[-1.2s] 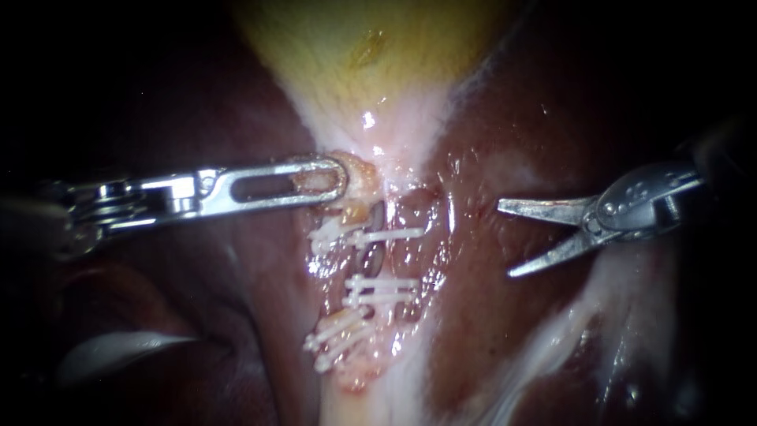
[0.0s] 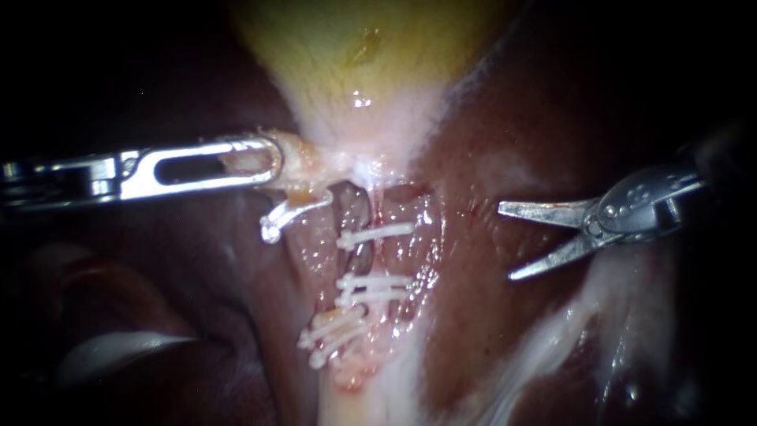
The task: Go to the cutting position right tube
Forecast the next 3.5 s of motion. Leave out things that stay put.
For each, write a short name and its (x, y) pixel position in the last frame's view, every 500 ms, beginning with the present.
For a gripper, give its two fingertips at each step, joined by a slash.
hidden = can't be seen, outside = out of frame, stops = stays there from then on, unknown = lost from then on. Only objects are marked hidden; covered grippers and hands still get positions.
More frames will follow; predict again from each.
left gripper: (282, 156)/(279, 163) (275, 159)/(273, 166) (269, 162)/(266, 169) (269, 165)/(266, 172) (267, 165)/(264, 172) (266, 164)/(263, 171) (270, 159)/(268, 166) (276, 155)/(273, 162)
right gripper: (499, 208)/(510, 277) (467, 223)/(466, 285) (434, 238)/(422, 292) (398, 236)/(383, 281) (381, 242)/(363, 280) (370, 249)/(349, 284) (356, 251)/(341, 289) (328, 244)/(322, 288)

